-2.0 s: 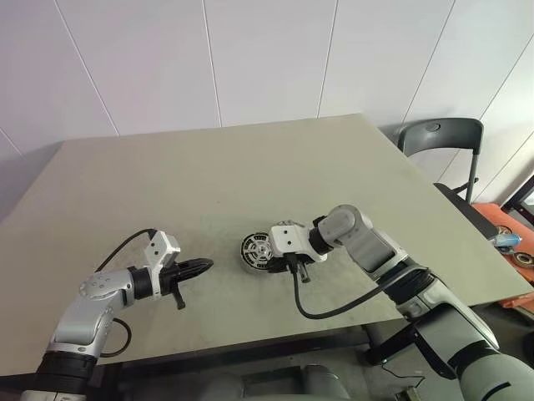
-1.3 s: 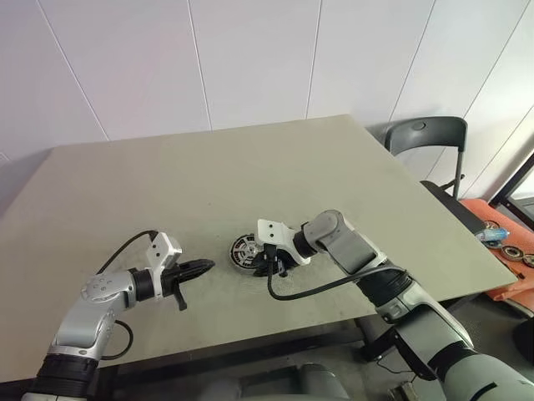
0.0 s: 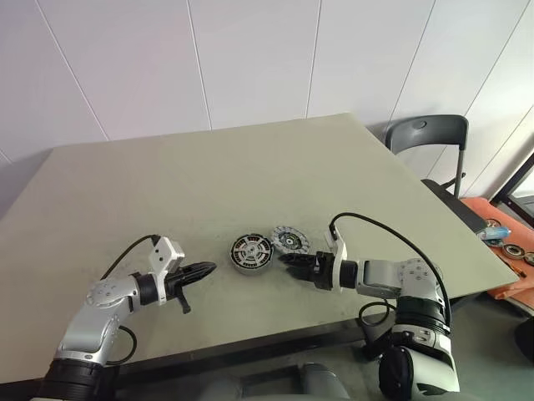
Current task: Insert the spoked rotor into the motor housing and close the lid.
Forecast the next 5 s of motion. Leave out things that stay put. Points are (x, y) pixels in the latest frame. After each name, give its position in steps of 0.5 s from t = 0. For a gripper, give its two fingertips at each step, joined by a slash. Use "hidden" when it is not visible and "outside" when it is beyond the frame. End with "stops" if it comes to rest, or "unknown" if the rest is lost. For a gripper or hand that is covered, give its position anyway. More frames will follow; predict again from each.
round gray motor lid: (290, 241) (286, 227) (275, 228) (257, 246) stops
left gripper: (216, 265)/(213, 268) (218, 268)/(215, 271) (211, 273)/(207, 276) (204, 274)/(201, 277) (210, 262)/(206, 265) (219, 248)/(216, 251) (219, 246)/(216, 249) (216, 249)/(213, 252) (215, 254)/(212, 257) stops
right gripper: (278, 258)/(285, 270) (282, 240)/(288, 246) (278, 232)/(281, 241) (266, 238)/(265, 248) (251, 239)/(259, 225) (249, 249)/(258, 234) (244, 264)/(255, 237) (242, 255)/(254, 233) stops

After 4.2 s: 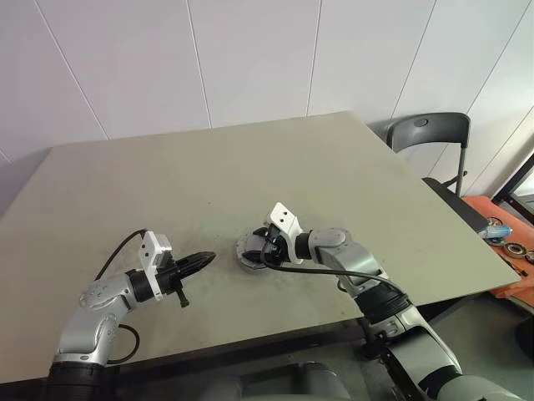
left gripper: (215, 254)/(212, 257) (216, 256)/(213, 259) (216, 258)/(213, 261) (216, 258)/(213, 261) (223, 256)/(219, 259) (237, 249)/(233, 252) (248, 244)/(244, 247) stops
right gripper: (241, 254)/(253, 232) (242, 254)/(253, 232) (244, 255)/(255, 233) (245, 257)/(256, 235) (244, 257)/(256, 236) (244, 258)/(256, 236) (244, 258)/(255, 236) (246, 252)/(259, 232) (251, 246)/(263, 232) (265, 246)/(272, 250) (261, 253)/(270, 257)

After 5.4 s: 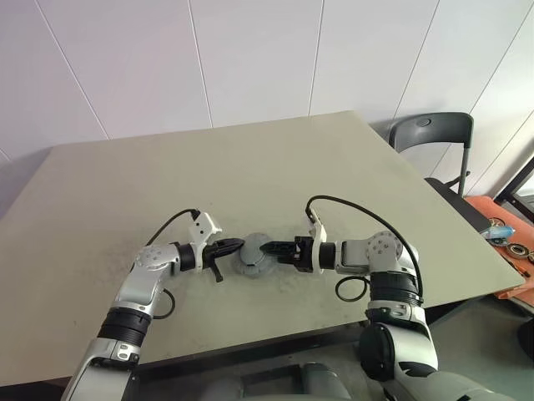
round gray motor lid: (255, 252) (255, 223) (264, 196) (272, 171) (262, 167) (255, 169) (247, 173) (245, 180) (207, 190) (170, 200) (138, 211)
round gray motor housing: (255, 257) (255, 228) (264, 202) (272, 178) (262, 174) (255, 176) (247, 179) (245, 184) (207, 194) (170, 205) (138, 215)
left gripper: (244, 241)/(241, 244) (234, 217)/(231, 221) (231, 213)/(229, 217) (233, 211)/(230, 215) (239, 187)/(237, 193) (241, 179)/(239, 190) (239, 171)/(236, 186) (239, 165)/(234, 183) (199, 177)/(199, 193) (160, 189)/(164, 203) (127, 200)/(134, 213)
right gripper: (259, 247)/(269, 254) (263, 216)/(267, 229) (275, 193)/(274, 206) (285, 169)/(280, 185) (275, 165)/(272, 185) (268, 167)/(266, 186) (260, 170)/(258, 188) (255, 170)/(255, 193) (254, 168)/(253, 191) (253, 166)/(252, 188) (253, 164)/(251, 186)

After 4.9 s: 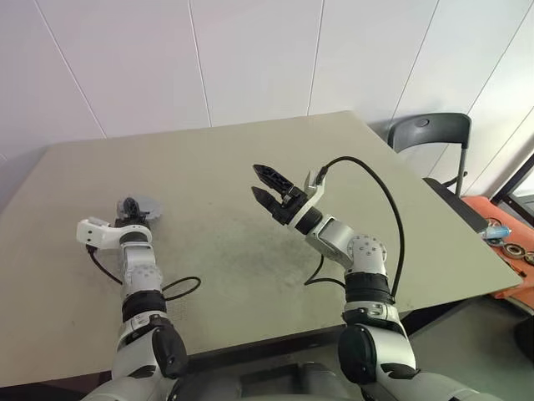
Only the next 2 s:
round gray motor lid: (139, 209) (134, 217) (133, 217) (132, 221) hidden
round gray motor housing: (139, 213) (134, 221) (133, 221) (133, 226) hidden
left gripper: (128, 199)/(135, 211) (124, 206)/(131, 219) (119, 200)/(128, 217) (97, 213)/(107, 226) (152, 184)/(128, 192)
right gripper: (253, 165)/(251, 186) (254, 164)/(251, 185) (253, 165)/(251, 185) (252, 165)/(250, 186) (249, 185)/(252, 195)

